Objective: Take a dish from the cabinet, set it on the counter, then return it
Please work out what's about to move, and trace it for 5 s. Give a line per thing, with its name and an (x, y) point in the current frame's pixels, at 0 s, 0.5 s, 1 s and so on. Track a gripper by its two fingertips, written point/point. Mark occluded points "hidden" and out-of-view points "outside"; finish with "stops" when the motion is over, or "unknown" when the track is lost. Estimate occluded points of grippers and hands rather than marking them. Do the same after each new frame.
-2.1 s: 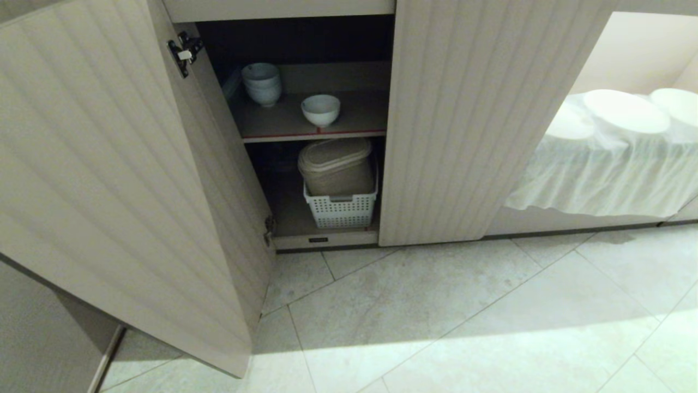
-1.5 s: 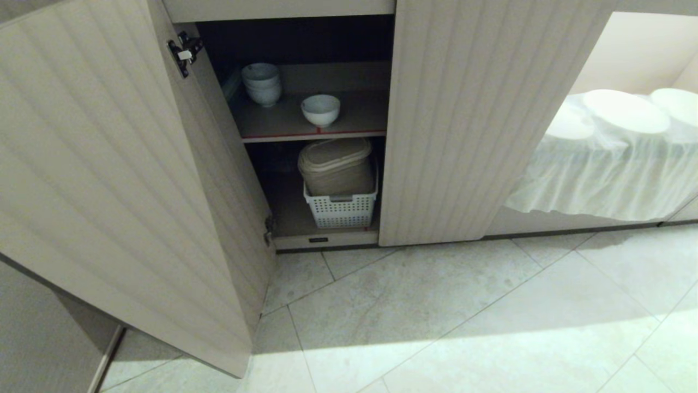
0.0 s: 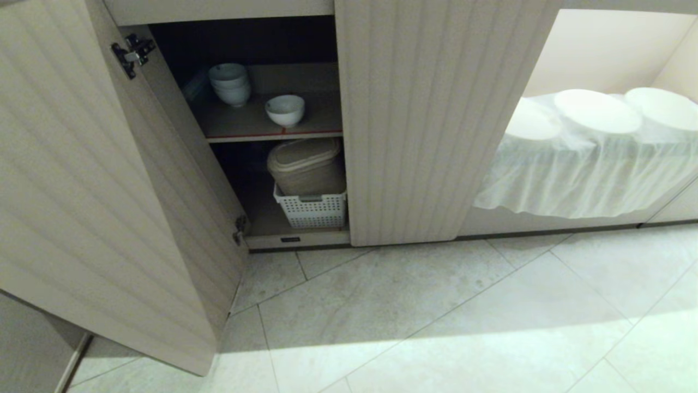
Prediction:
white bowl: (285, 110) (262, 110) (257, 110) (256, 110) (254, 115) (246, 132) (235, 154) (221, 179) (207, 204) stops

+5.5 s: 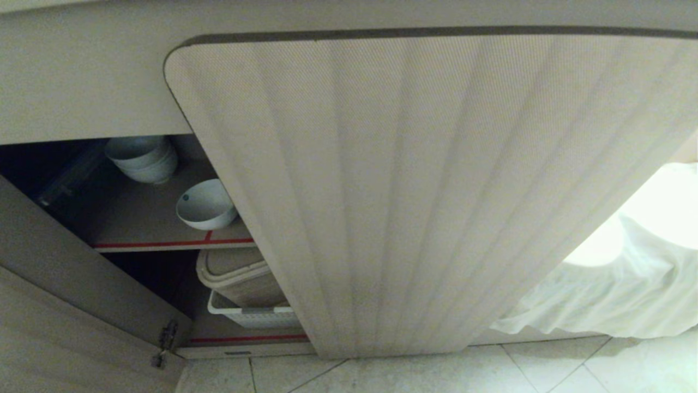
robot's left gripper: outside outside (73, 387)/(76, 386) (122, 339)/(123, 339) (154, 306)/(156, 305) (165, 282)/(166, 281) (178, 268)/(180, 267) (176, 267)/(177, 266) (171, 258)/(172, 257) (170, 253)/(172, 252) (170, 251)/(171, 250)

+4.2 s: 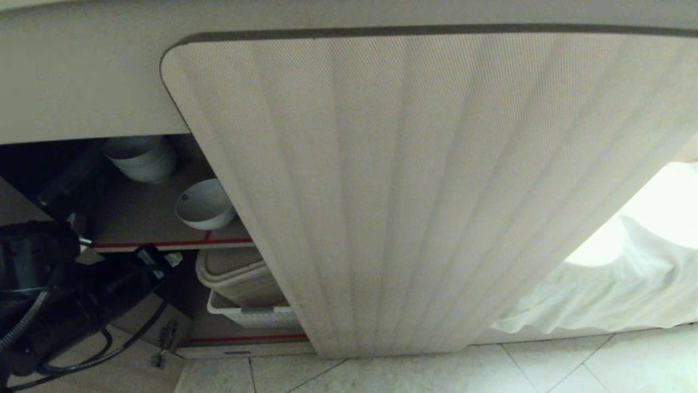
robot's left gripper: (170, 255)/(172, 254) (170, 252)/(171, 251) (164, 255)/(176, 245) (155, 264)/(186, 237) (155, 261)/(192, 228) (157, 258)/(197, 224) (162, 251)/(202, 217) (163, 249)/(205, 214) (164, 241)/(206, 207) (167, 233)/(207, 199) (162, 234)/(203, 199)

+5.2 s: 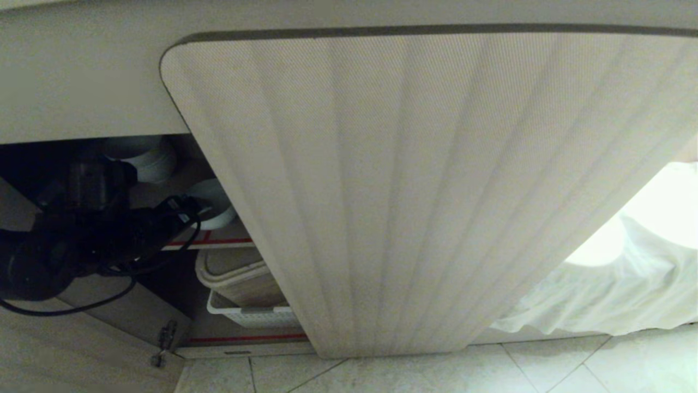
robot's left gripper: (162, 236)/(203, 202) (164, 236)/(204, 202) (166, 231)/(206, 198) (165, 227)/(204, 194) (162, 226)/(202, 194) (165, 231)/(205, 198) (164, 234)/(204, 202) (173, 223)/(194, 206) (182, 211)/(183, 209) (179, 213)/(181, 211) (171, 230)/(173, 228)

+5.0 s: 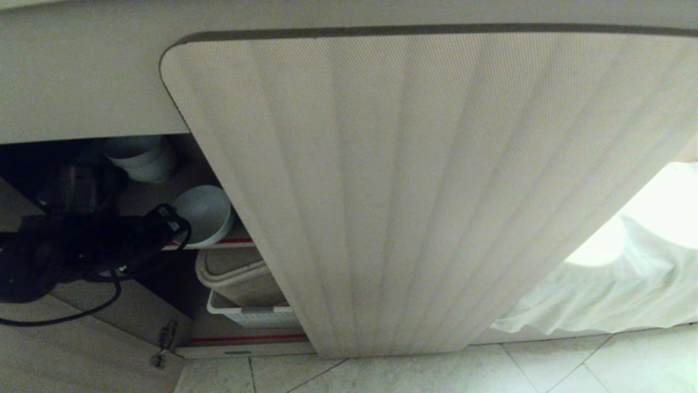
white bowl: (202, 216) (191, 231) (182, 249) (177, 269) (177, 297) (161, 338) (138, 379) (125, 391) stops
robot's left gripper: (171, 230)/(173, 228) (160, 245)/(162, 243) (149, 262)/(151, 260) (143, 281)/(145, 279) (144, 302)/(147, 300) (127, 329)/(131, 328) (93, 379)/(96, 379) (79, 390)/(83, 390) outside stops

